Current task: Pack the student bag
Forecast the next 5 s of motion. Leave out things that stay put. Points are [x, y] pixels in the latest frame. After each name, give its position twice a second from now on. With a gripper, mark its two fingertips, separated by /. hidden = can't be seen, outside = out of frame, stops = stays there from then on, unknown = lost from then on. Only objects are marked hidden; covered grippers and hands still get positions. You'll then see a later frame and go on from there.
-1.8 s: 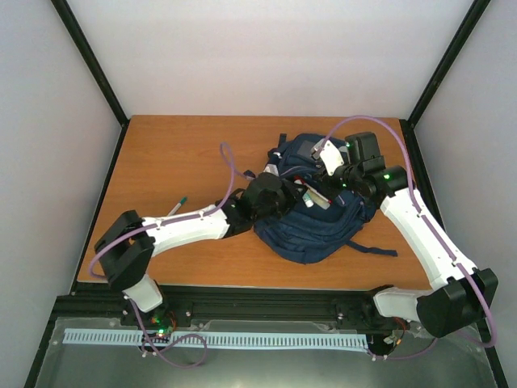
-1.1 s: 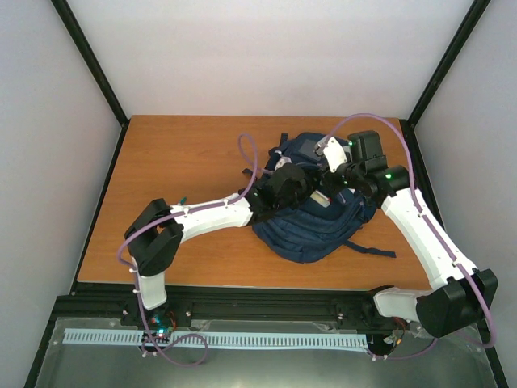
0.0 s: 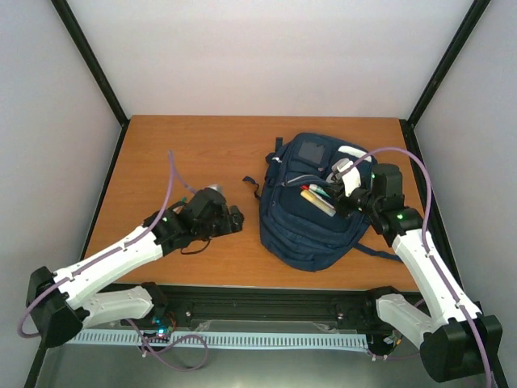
white marker with purple cap: hidden hidden [187, 228] [187, 228] [189, 229] [195, 237] [194, 245] [194, 246] [194, 246] [196, 243] [208, 241]
left gripper: [242, 214]/[242, 224] [206, 215]/[201, 226] [199, 197]/[184, 214] [204, 207]/[182, 216] [212, 219]/[190, 223] [216, 229]/[193, 232] [215, 239]/[193, 241] [202, 242]/[187, 249] [196, 243]/[188, 250] [197, 241]/[192, 246] [210, 239]/[205, 242]

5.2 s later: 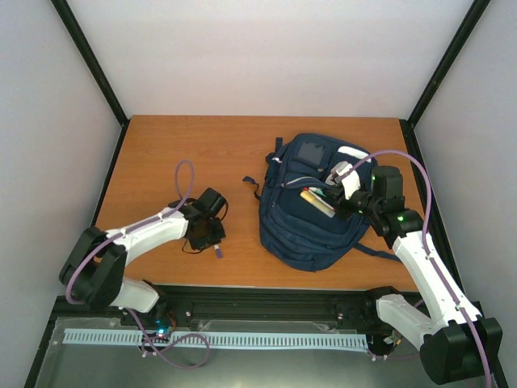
white marker with purple cap: [215, 240] [258, 221] [305, 220] [317, 201] stops
left gripper: [217, 238]/[212, 240] [259, 218]/[259, 223] [307, 216]/[307, 221] [316, 196]/[318, 201] [319, 193]/[321, 199] [305, 204]/[306, 211] [286, 219]/[285, 229] [224, 213]/[216, 222] [202, 206]/[190, 217] [194, 199]/[178, 212] [186, 203]/[172, 210]

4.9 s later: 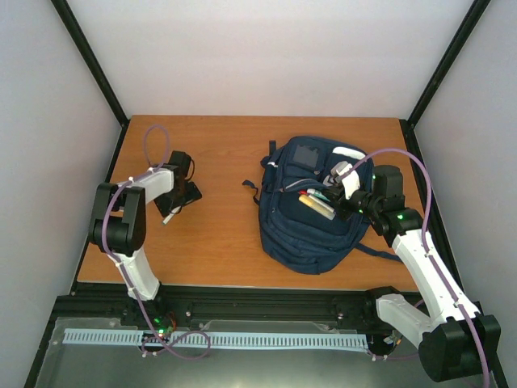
white marker with green cap: [175, 210] [179, 212] [183, 209] [187, 207] [213, 220] [273, 229] [308, 235] [309, 223] [311, 210] [313, 203] [315, 205]
left gripper: [187, 202]/[171, 210] [183, 208]/[177, 210] [187, 207]/[180, 209] [191, 206]/[184, 208] [217, 218]/[210, 220] [276, 225]/[274, 230] [309, 231]/[307, 236] [309, 219]/[309, 224] [309, 206]/[310, 211] [301, 201]/[302, 208] [278, 210]/[276, 222]

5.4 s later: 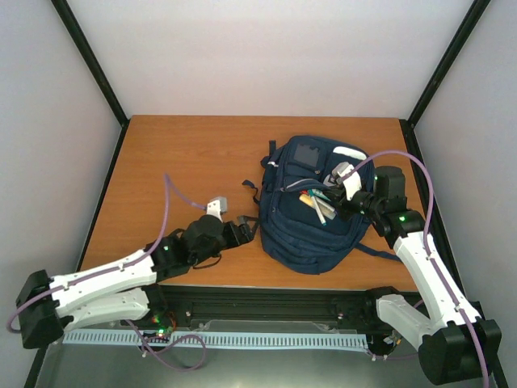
navy blue backpack: [314, 205] [314, 205] [315, 205] [315, 205] [315, 205] [309, 203] [298, 200] [288, 201] stops
left gripper: [258, 219]/[254, 235] [263, 207]/[261, 217] [267, 200]/[267, 206] [270, 202]/[270, 206] [270, 203]/[270, 207] [270, 208]/[269, 213] [268, 218]/[267, 223] [258, 226]/[257, 232] [249, 222]/[248, 233] [251, 224]/[248, 235] [256, 227]/[250, 238]
right gripper: [326, 189]/[327, 194] [323, 212]/[325, 217] [330, 217]/[333, 222] [346, 204]/[349, 209] [352, 204]/[355, 209] [347, 195]/[349, 200] [333, 180]/[336, 186] [328, 171]/[330, 177] [321, 198]/[323, 204] [318, 206]/[321, 211] [317, 207]/[319, 212]

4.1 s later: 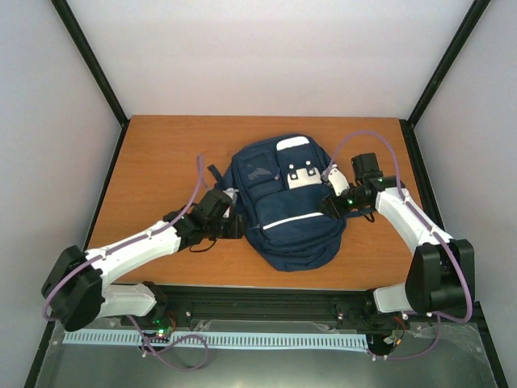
navy blue backpack: [288, 201] [288, 201] [288, 201] [288, 201] [288, 201] [287, 205] [288, 207] [298, 203] [304, 196] stops
left gripper: [246, 221]/[246, 233] [252, 225]/[248, 236] [258, 228]/[251, 239] [261, 231]/[255, 241] [266, 232]/[260, 242] [280, 242]/[274, 252] [296, 250]/[291, 258] [321, 241]/[315, 250] [338, 225]/[334, 232] [332, 224]/[330, 229] [317, 219]/[315, 227]
right gripper: [319, 205]/[322, 211] [318, 206]/[320, 211] [317, 207]/[319, 212] [317, 207]/[319, 212] [316, 208]/[318, 213] [316, 208]/[319, 213] [320, 204]/[323, 209] [341, 187]/[343, 192] [351, 207]/[353, 212] [350, 226]/[352, 231] [336, 234]/[339, 239]

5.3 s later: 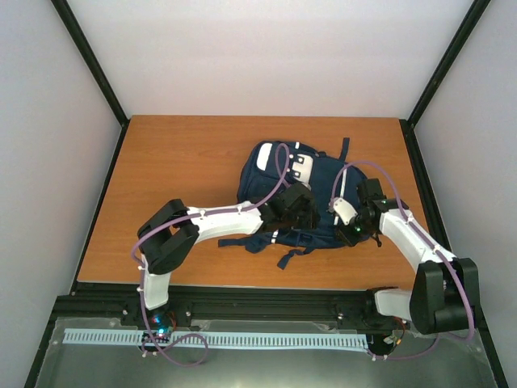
navy blue backpack: [301, 196] [301, 196] [301, 196] [299, 196] [293, 196] [282, 200] [280, 200] [281, 200] [280, 200] [271, 206] [268, 210]
left gripper: [319, 217]/[317, 225] [318, 217]/[316, 224] [318, 217]/[315, 224] [307, 217]/[305, 225] [283, 209]/[280, 217] [244, 204]/[243, 211] [265, 225]/[262, 230] [270, 226]/[267, 232] [268, 226]/[265, 232] [252, 229]/[249, 235] [245, 232]/[243, 237]
right gripper: [335, 231]/[338, 236] [338, 229]/[341, 234] [338, 229]/[341, 234] [344, 231]/[347, 236] [334, 228]/[337, 233] [295, 235]/[299, 238] [292, 234]/[296, 238] [292, 235]/[296, 238] [306, 230]/[310, 234] [323, 223]/[327, 228] [317, 213]/[320, 217]

